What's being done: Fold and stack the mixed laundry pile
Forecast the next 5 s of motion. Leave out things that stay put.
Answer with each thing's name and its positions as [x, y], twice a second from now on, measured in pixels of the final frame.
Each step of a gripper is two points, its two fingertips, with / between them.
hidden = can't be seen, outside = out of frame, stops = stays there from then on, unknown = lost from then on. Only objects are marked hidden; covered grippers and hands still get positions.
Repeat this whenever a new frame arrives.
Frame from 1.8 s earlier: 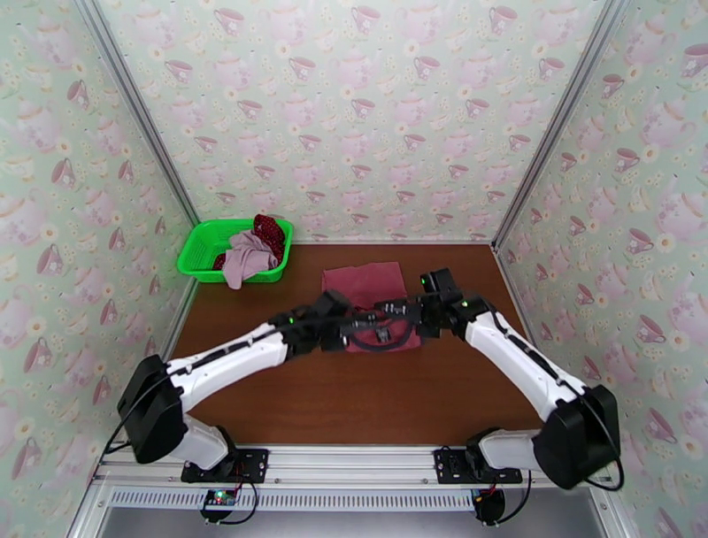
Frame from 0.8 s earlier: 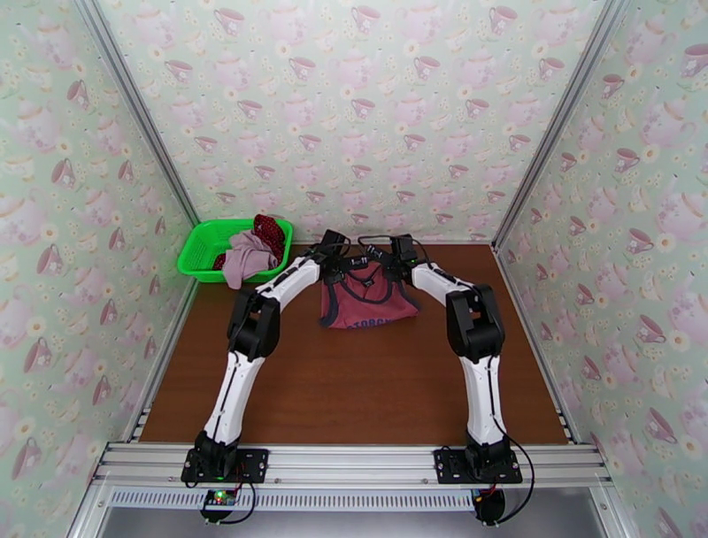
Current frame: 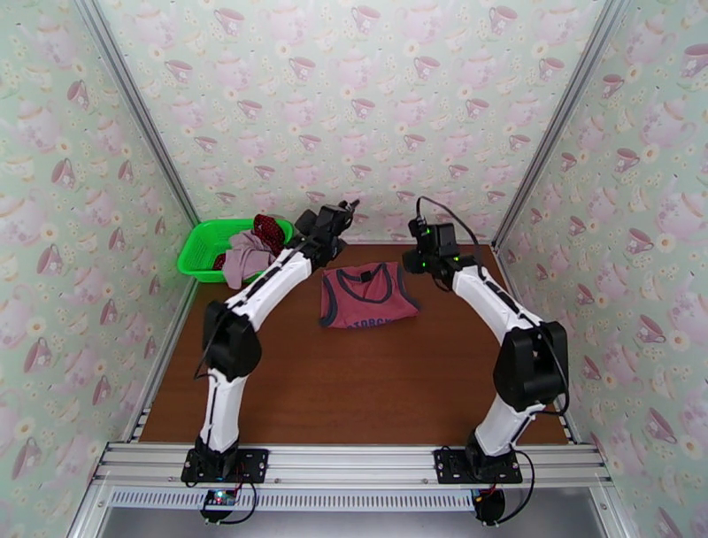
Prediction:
red tank top with dark trim: [367, 297] [367, 297] [360, 281] [360, 274] [361, 267] stops
light pink tank top: [248, 258] [248, 258] [248, 258] [248, 258] [248, 258] [248, 258] [248, 258] [248, 255] [255, 247] [291, 239] [337, 251]
left gripper: [327, 260]/[343, 248] [346, 314]/[356, 310] [326, 301]/[336, 298] [320, 262]/[327, 259] [313, 224]/[318, 219] [266, 227]/[269, 218] [250, 261]/[252, 253] [250, 248]/[251, 245] [248, 231]/[249, 227] [288, 216]/[289, 212] [320, 208]/[320, 204]
right gripper: [409, 271]/[403, 259] [396, 317]/[393, 309] [388, 303]/[386, 297] [393, 283]/[392, 277] [398, 264]/[397, 257] [394, 282]/[394, 275] [384, 314]/[384, 307] [385, 318]/[385, 312] [385, 319]/[387, 311] [386, 326]/[397, 313] [383, 328]/[400, 308]

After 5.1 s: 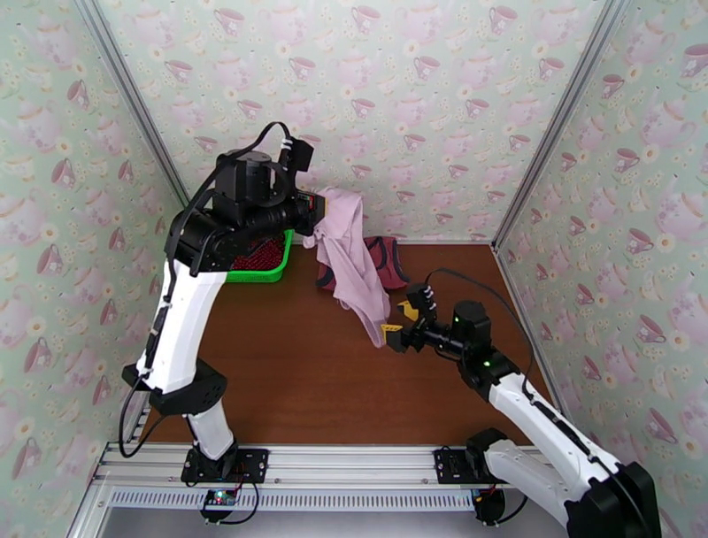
light pink tank top: [350, 259] [331, 261] [362, 303] [350, 343] [341, 328] [340, 300] [337, 297] [335, 304] [367, 337] [384, 361] [349, 348]
left gripper: [324, 209]/[324, 205] [347, 227]/[347, 223] [363, 266]/[364, 261] [335, 319]/[335, 315] [333, 305]/[332, 301] [343, 278]/[342, 273] [340, 275]/[339, 270] [331, 281]/[330, 277] [338, 327]/[336, 322] [330, 362]/[326, 357] [279, 347]/[268, 338]
right gripper: [382, 328]/[399, 304] [343, 346]/[355, 346] [372, 348]/[382, 351] [378, 348]/[388, 350] [359, 353]/[369, 355] [320, 352]/[340, 346] [318, 331]/[337, 323] [348, 318]/[357, 313] [381, 314]/[386, 311] [398, 311]/[401, 308] [362, 306]/[364, 302]

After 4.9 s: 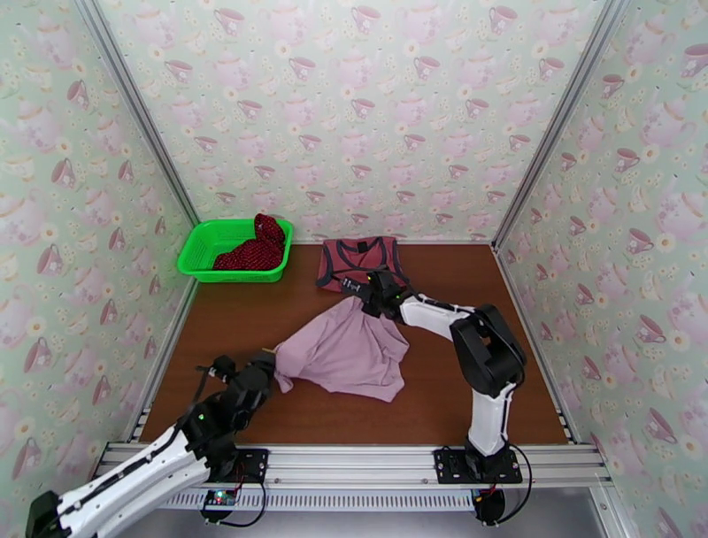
light pink tank top: [348, 351] [352, 338] [352, 337] [352, 337] [352, 336] [351, 334] [350, 332] [349, 331] [349, 330] [342, 329] [341, 329]
left gripper: [277, 356]/[265, 349] [291, 307]/[279, 298] [319, 358]/[306, 351] [313, 361]/[302, 354] [305, 350]/[302, 348] [296, 307]/[293, 305] [295, 323]/[291, 321] [291, 333]/[287, 331] [280, 328]/[275, 326] [259, 328]/[256, 325] [251, 331]/[248, 327]
right gripper: [364, 309]/[366, 306] [355, 292]/[357, 289] [373, 297]/[383, 288] [393, 322]/[404, 315] [393, 322]/[404, 315] [393, 324]/[404, 317] [391, 331]/[402, 324] [388, 342]/[399, 333] [377, 361]/[388, 351] [379, 393]/[388, 378] [394, 402]/[397, 386]

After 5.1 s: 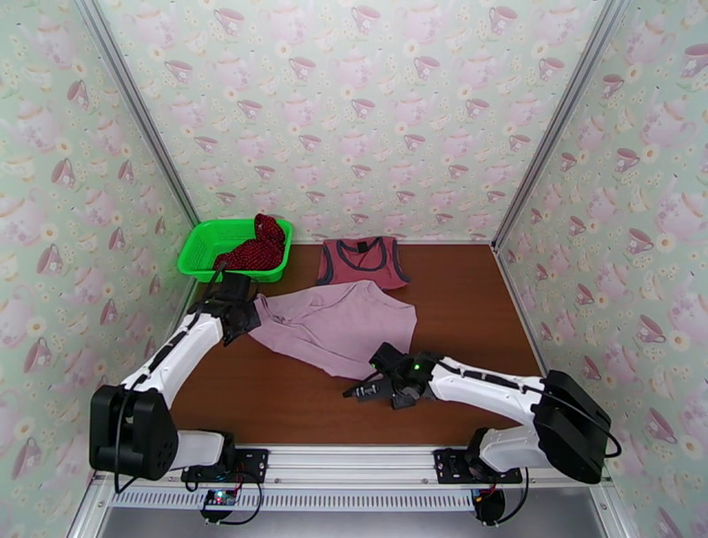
light pink tank top: [341, 329] [339, 328] [332, 323] [339, 317] [346, 282] [350, 274] [349, 309] [348, 328] stops
left gripper: [250, 331]/[247, 328] [249, 326]/[246, 323] [240, 301]/[237, 297] [229, 278]/[227, 274] [250, 269]/[249, 265] [265, 285]/[264, 281] [270, 340]/[268, 337] [272, 371]/[270, 368] stops
right gripper: [397, 403]/[399, 386] [394, 379]/[395, 374] [414, 317]/[416, 313] [441, 278]/[442, 274] [444, 270]/[445, 266] [445, 285]/[445, 280] [442, 335]/[441, 329] [426, 370]/[425, 358] [386, 391]/[388, 374] [374, 393]/[377, 376] [376, 386]/[377, 382]

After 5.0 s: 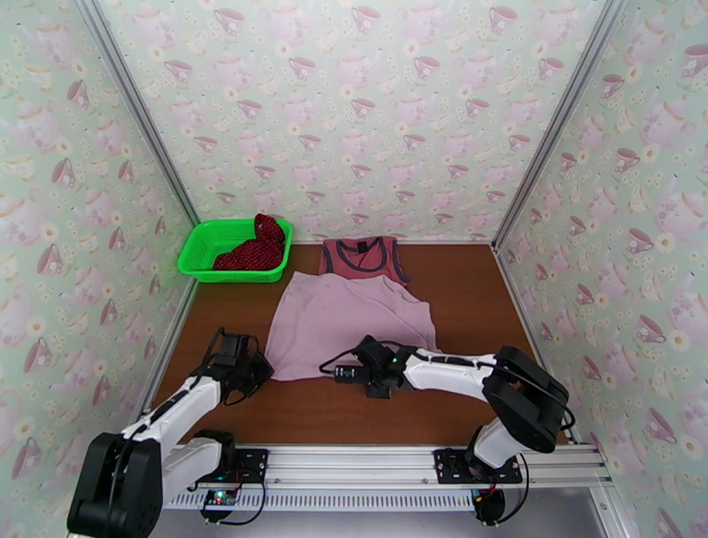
light pink tank top: [348, 330] [351, 337] [354, 343] [356, 349] stops
left gripper: [273, 374]/[271, 371] [272, 370]/[270, 367] [272, 365]/[269, 362] [269, 363]/[271, 356] [259, 365]/[279, 344] [259, 365]/[278, 348] [264, 364]/[282, 352] [269, 362]/[286, 356] [273, 367]/[284, 363] [276, 376]/[279, 373] [273, 383]/[278, 379]
right gripper: [376, 386]/[377, 382] [379, 389]/[380, 385] [382, 392]/[384, 387] [385, 392]/[386, 387] [382, 384]/[383, 376] [377, 378]/[382, 367] [378, 379]/[383, 368] [379, 380]/[384, 369] [381, 357]/[384, 345] [386, 324]/[383, 313] [394, 322]/[392, 314]

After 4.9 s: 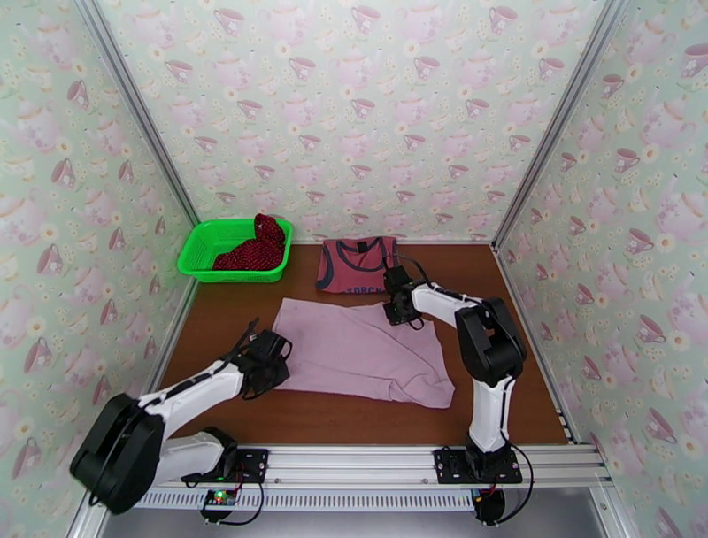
left gripper: [273, 387]/[277, 384] [272, 366]/[283, 357] [279, 331]/[291, 323] [284, 322]/[293, 315] [283, 316]/[294, 309] [277, 295]/[299, 284] [283, 303]/[306, 294] [285, 300]/[306, 293] [286, 302]/[305, 297] [290, 304]/[302, 301] [296, 305]/[301, 304]
right gripper: [393, 323]/[391, 315] [399, 318]/[396, 310] [418, 330]/[416, 323] [431, 331]/[428, 324] [427, 324]/[424, 316] [399, 307]/[394, 295] [383, 313]/[377, 301] [384, 316]/[378, 306] stops

